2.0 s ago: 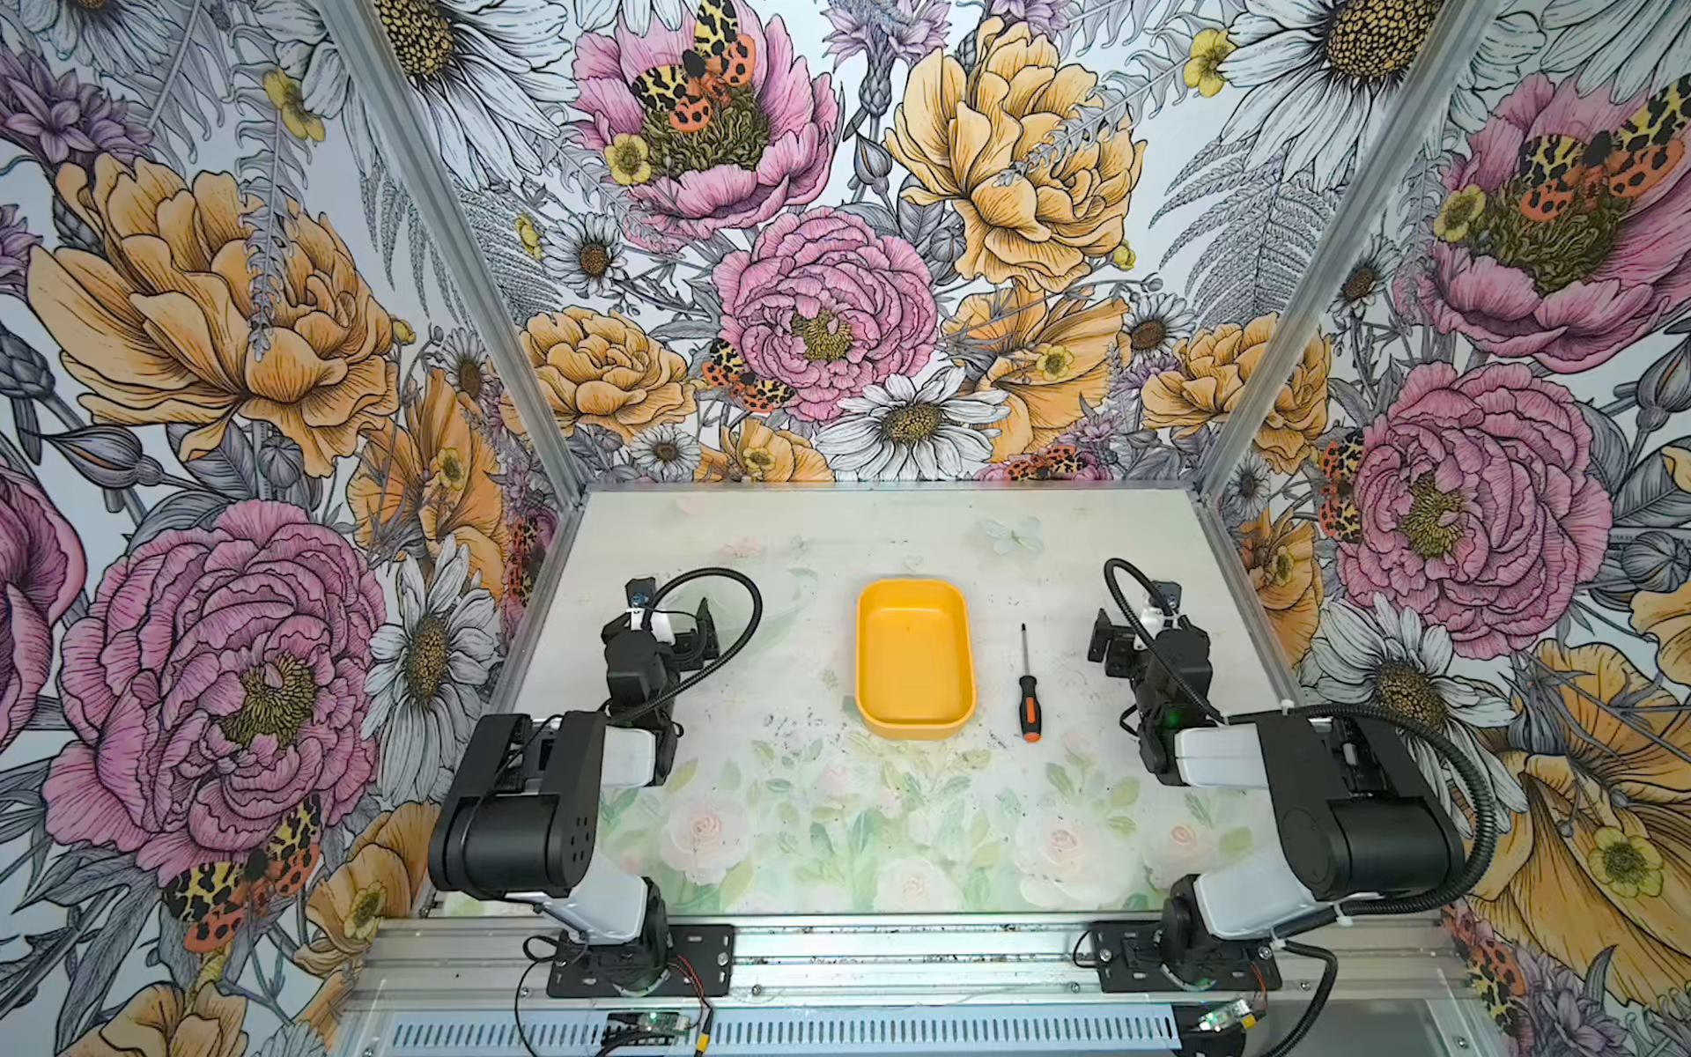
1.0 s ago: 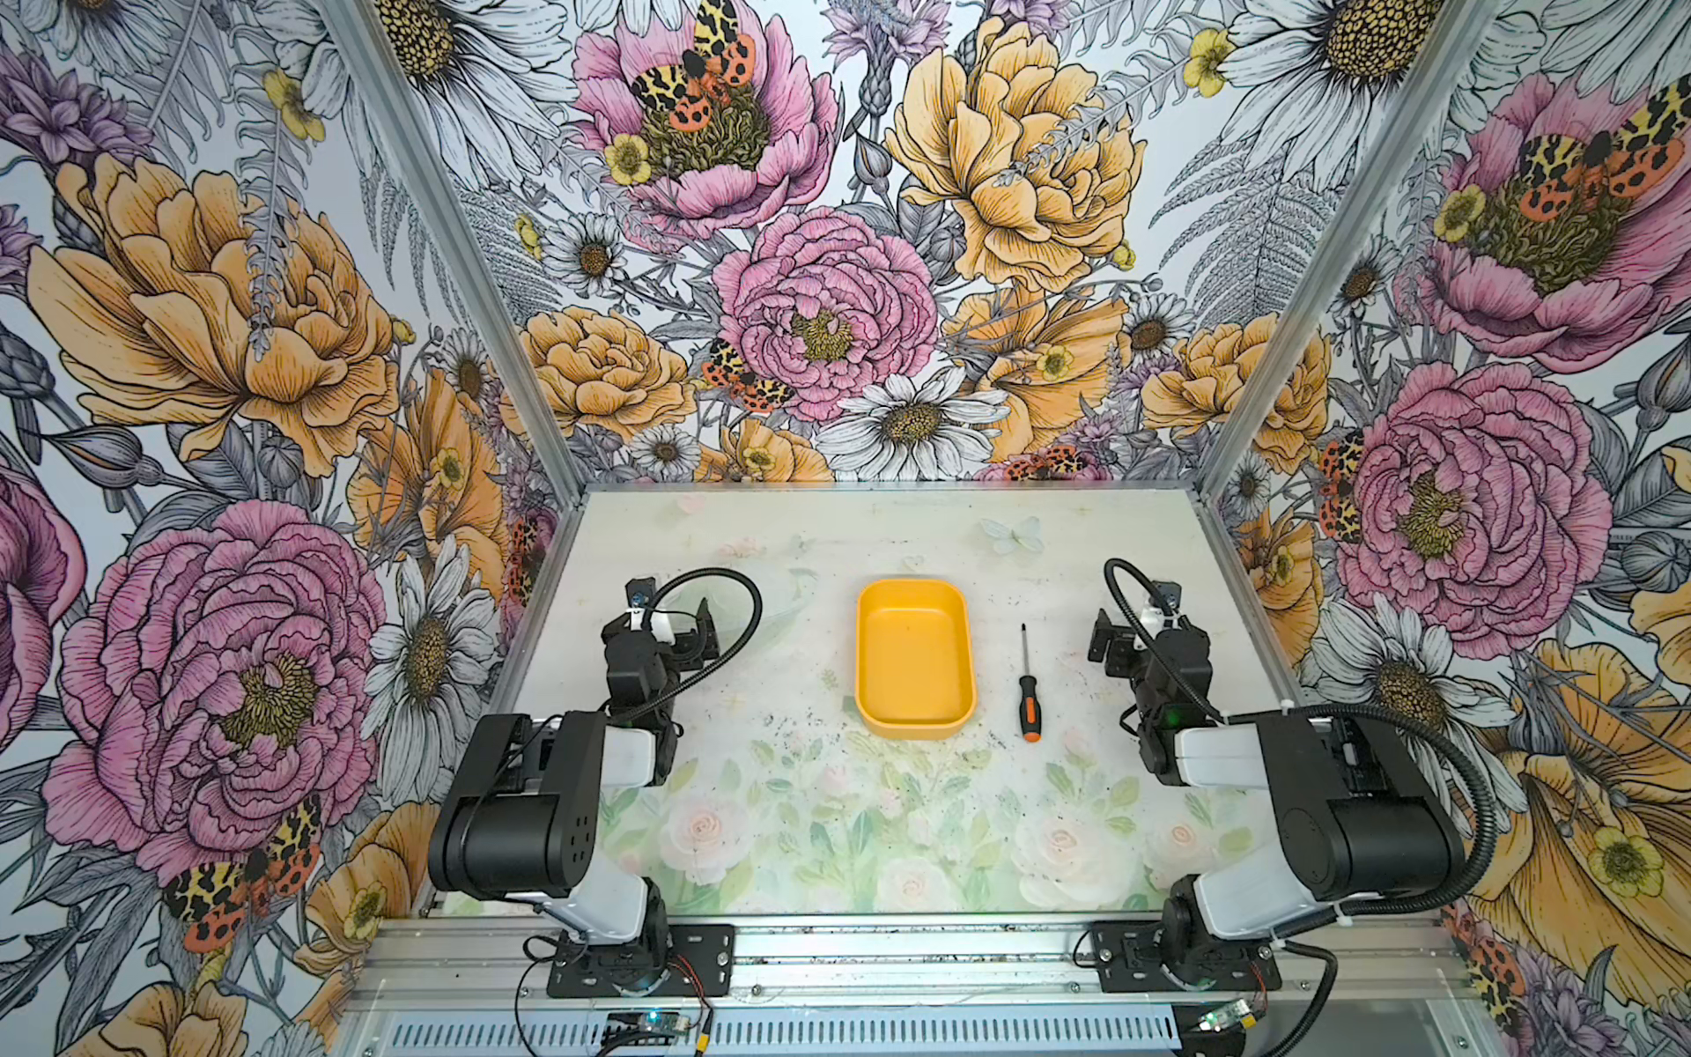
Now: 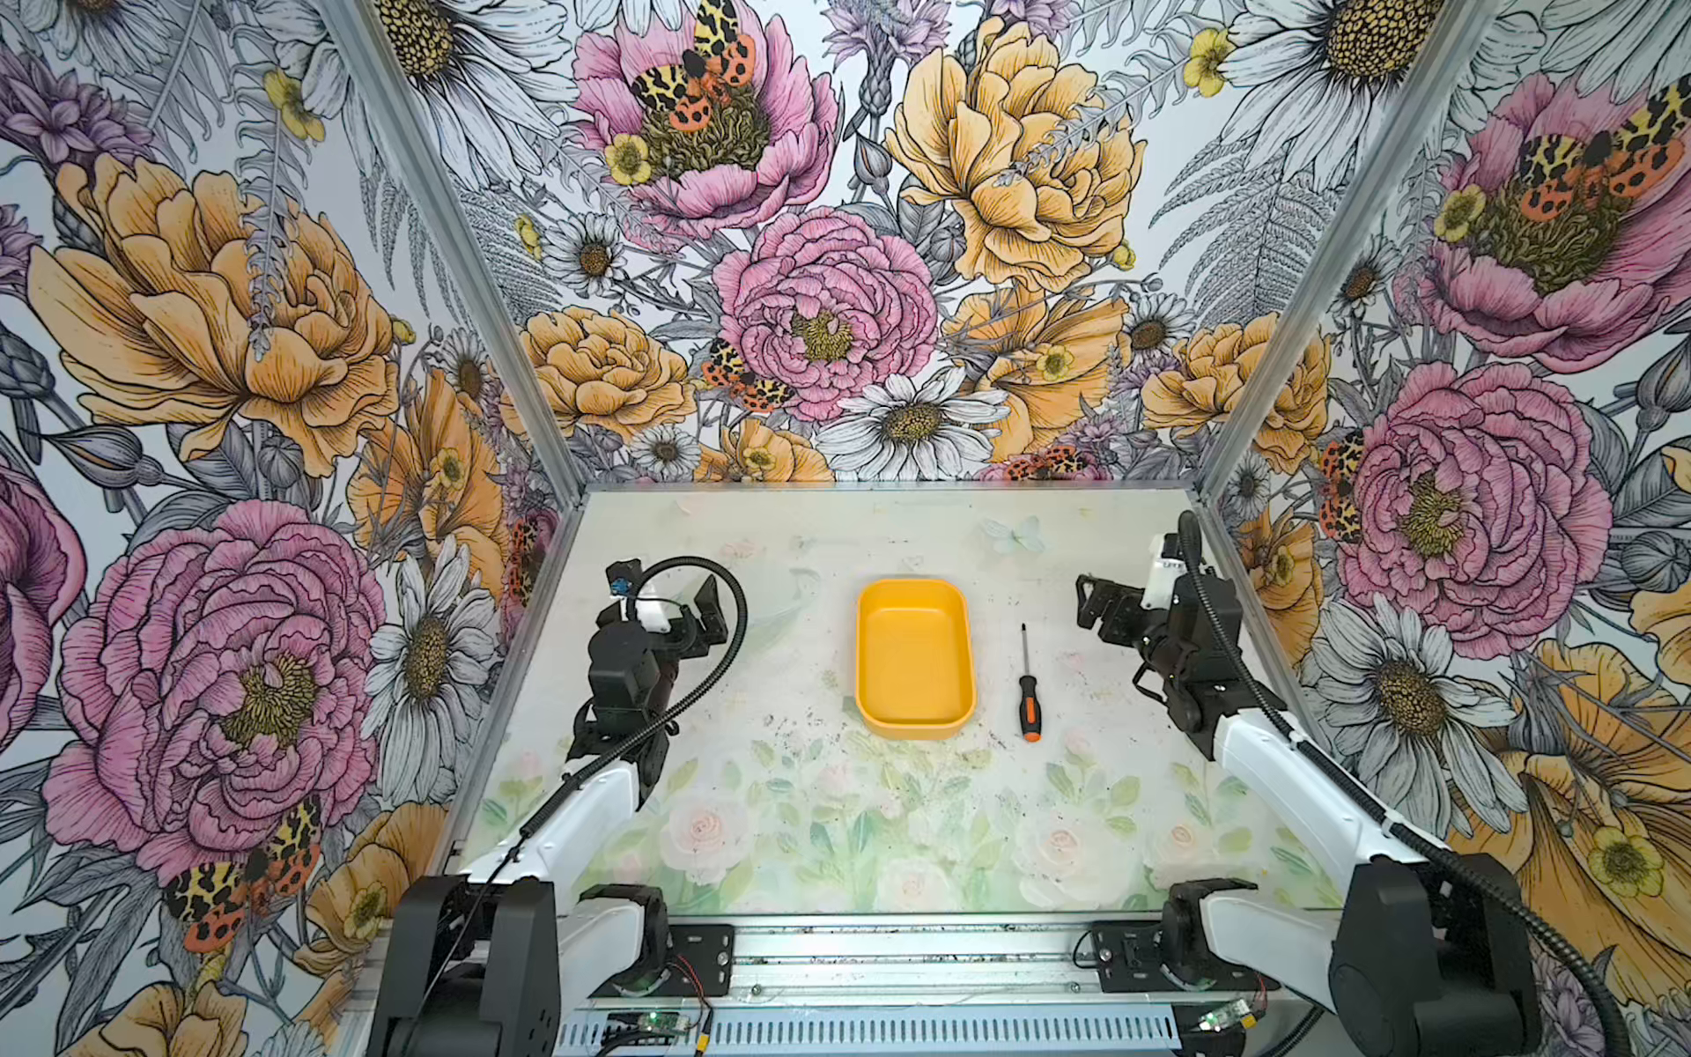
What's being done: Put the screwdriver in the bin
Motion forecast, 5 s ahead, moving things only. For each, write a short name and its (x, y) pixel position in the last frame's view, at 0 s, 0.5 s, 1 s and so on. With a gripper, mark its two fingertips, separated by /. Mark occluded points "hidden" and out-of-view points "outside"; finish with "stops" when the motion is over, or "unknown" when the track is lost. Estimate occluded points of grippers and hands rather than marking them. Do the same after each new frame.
black and orange screwdriver: (1028, 687) (1028, 687) (1028, 687) (1028, 687) (1024, 679) (1007, 637) (990, 596) (962, 586) (917, 624) (917, 637) (917, 647)
left gripper: (645, 579)/(713, 579) (711, 596)/(768, 604) (728, 610)/(784, 618) (732, 613)/(787, 622) stops
right gripper: (1078, 579)/(1136, 573) (1012, 672)/(1056, 662) (1012, 698)/(1052, 689) (1018, 706)/(1045, 701) (1016, 700)/(1037, 698) (996, 659)/(1019, 658) (976, 619)/(1001, 618) (945, 610)/(972, 610) (898, 647)/(925, 647) (901, 661)/(925, 661) (904, 671)/(927, 671)

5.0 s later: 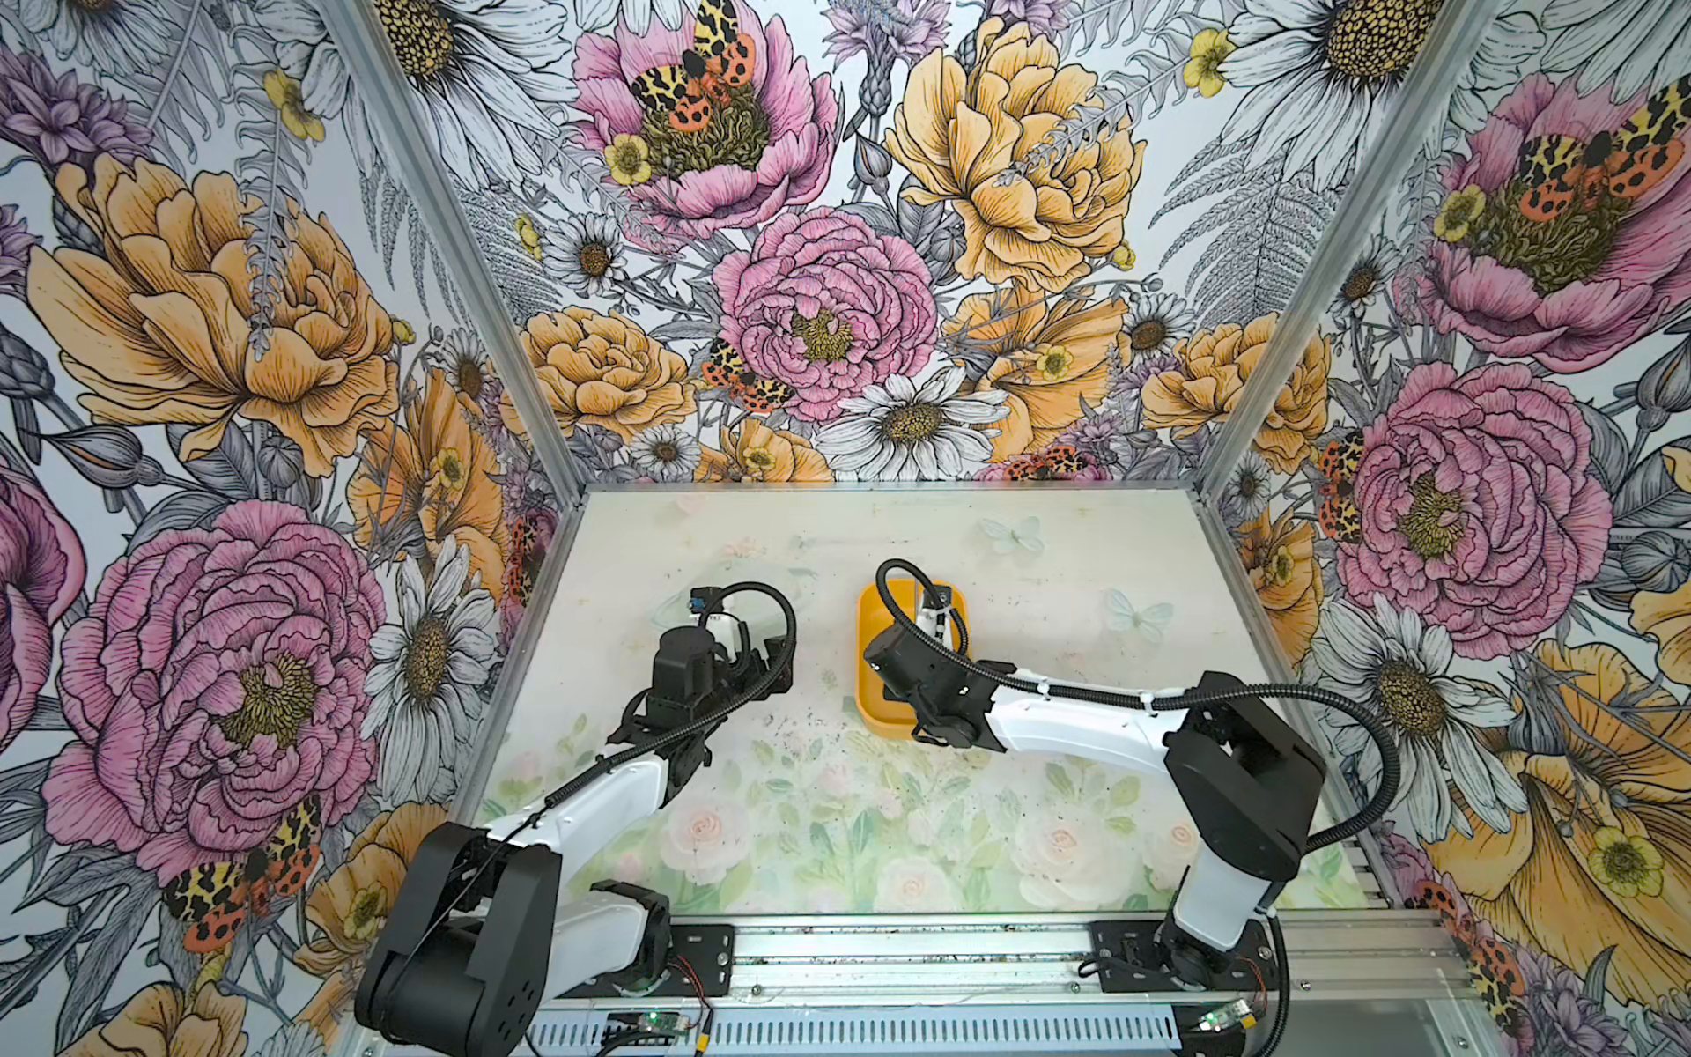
left gripper: (737, 624)/(790, 634) (737, 624)/(790, 634) (737, 624)/(790, 634) (737, 624)/(790, 634) (737, 624)/(790, 634) (737, 624)/(790, 634) (743, 617)/(794, 630) (730, 595)/(785, 603) (674, 579)/(733, 580) (646, 591)/(705, 590) (645, 605)/(703, 603)
right gripper: (904, 671)/(927, 671) (905, 683)/(927, 683) (906, 689)/(928, 689) (906, 693)/(929, 693) (904, 692)/(932, 692) (899, 686)/(937, 686) (905, 640)/(944, 636) (1027, 610)/(1069, 607) (1097, 618)/(1137, 615) stops

